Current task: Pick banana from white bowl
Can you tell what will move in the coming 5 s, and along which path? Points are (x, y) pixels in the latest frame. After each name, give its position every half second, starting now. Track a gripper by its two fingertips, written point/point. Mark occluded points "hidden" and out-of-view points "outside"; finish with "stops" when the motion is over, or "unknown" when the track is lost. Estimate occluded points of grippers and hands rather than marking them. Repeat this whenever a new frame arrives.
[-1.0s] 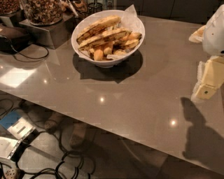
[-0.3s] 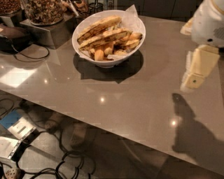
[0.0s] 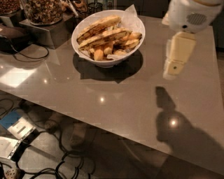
robot gripper: (169, 78)/(163, 23) (146, 67)/(140, 17) (136, 61)/(130, 15) (128, 55)/(124, 12) (117, 44)/(114, 8) (113, 38)/(112, 10) (112, 39)/(111, 14) (113, 42)/(112, 18) (114, 47)/(112, 22) (113, 51)/(112, 28) (111, 44)/(110, 33)

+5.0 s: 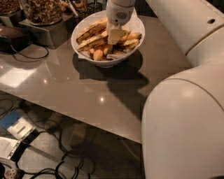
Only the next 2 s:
spotted ripe banana: (103, 39) (103, 39) (105, 34) (108, 30) (112, 31)
robot gripper: (111, 44)/(110, 33) (111, 44)/(110, 33) (112, 40)/(111, 28) (114, 37)/(113, 25) (117, 39)/(115, 26)

